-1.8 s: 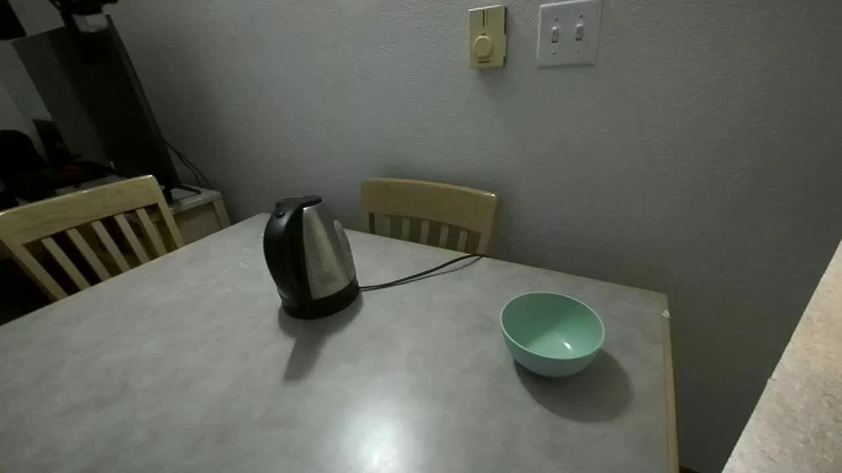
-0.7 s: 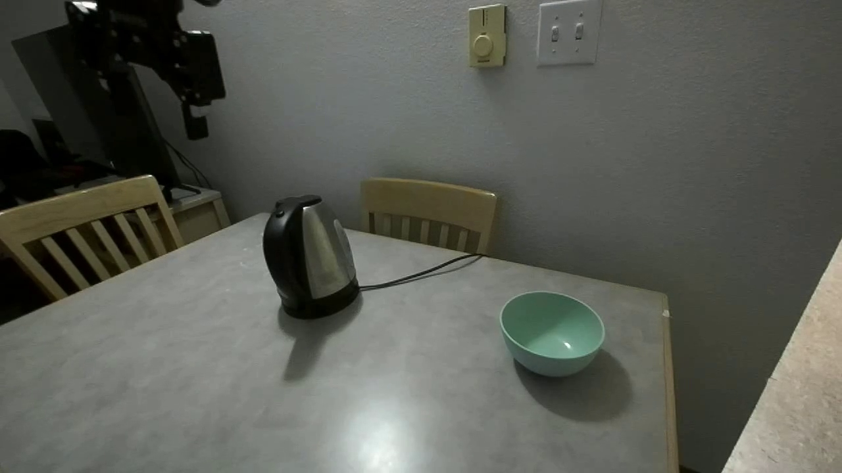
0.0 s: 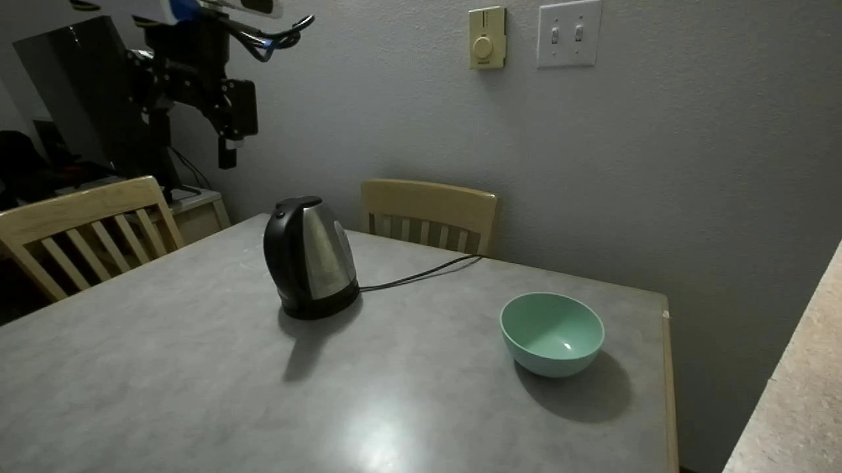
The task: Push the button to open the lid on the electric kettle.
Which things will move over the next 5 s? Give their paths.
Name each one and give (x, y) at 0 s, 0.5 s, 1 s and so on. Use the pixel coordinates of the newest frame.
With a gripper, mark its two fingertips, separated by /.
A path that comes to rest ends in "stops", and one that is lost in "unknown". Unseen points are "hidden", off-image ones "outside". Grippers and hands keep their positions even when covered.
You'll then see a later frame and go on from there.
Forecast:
gripper: (229, 166)/(166, 148) (260, 188)/(205, 177) (271, 212)/(252, 210) (284, 199)/(284, 199) (287, 208)/(287, 208) (286, 211)/(286, 211) (288, 209)/(288, 209) (280, 222)/(279, 222) (282, 227)/(281, 227) (288, 216)/(288, 216) (290, 195)/(290, 195)

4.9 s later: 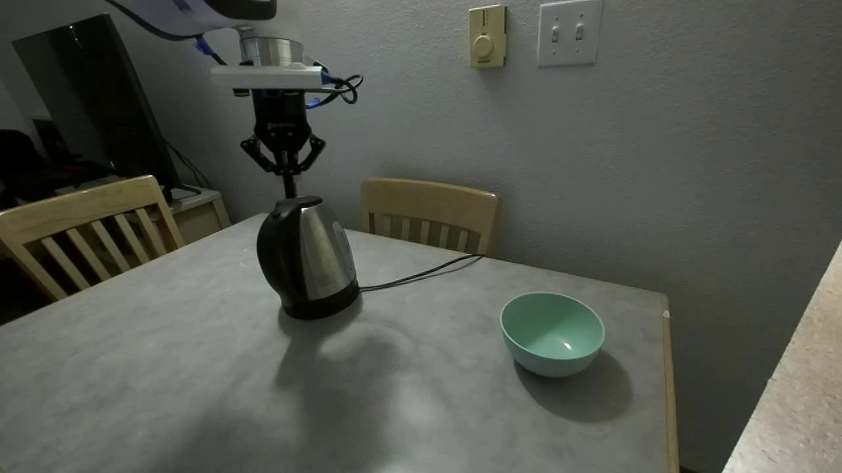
gripper: (293, 197)/(293, 198) (264, 192)/(263, 192) (262, 189)/(261, 189) (269, 218)/(268, 218) (265, 224)/(264, 224) (266, 214)/(266, 214) (268, 207)/(268, 207) (267, 220)/(266, 219) (266, 215)/(266, 215) (262, 183)/(262, 183) (262, 169)/(257, 169)

